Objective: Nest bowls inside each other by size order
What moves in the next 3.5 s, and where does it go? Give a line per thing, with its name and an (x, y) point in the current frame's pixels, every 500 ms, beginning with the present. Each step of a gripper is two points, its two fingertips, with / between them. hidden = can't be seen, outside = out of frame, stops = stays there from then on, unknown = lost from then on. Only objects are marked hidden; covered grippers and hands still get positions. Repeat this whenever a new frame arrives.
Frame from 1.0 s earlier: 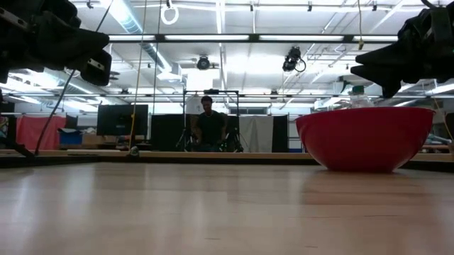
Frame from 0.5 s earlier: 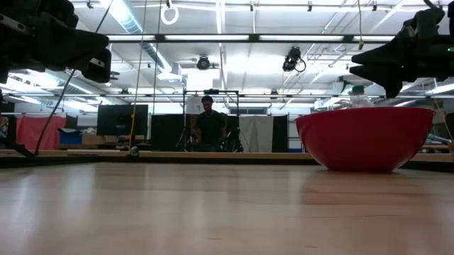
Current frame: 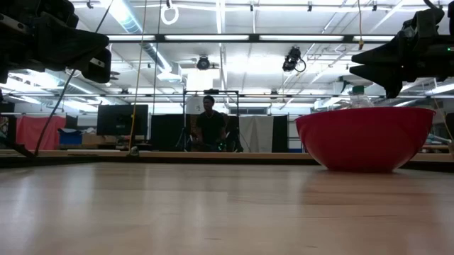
robot's left gripper: (106, 40)/(105, 39) (105, 26)/(104, 25) (100, 16)/(99, 15) (103, 27)/(102, 27) stops

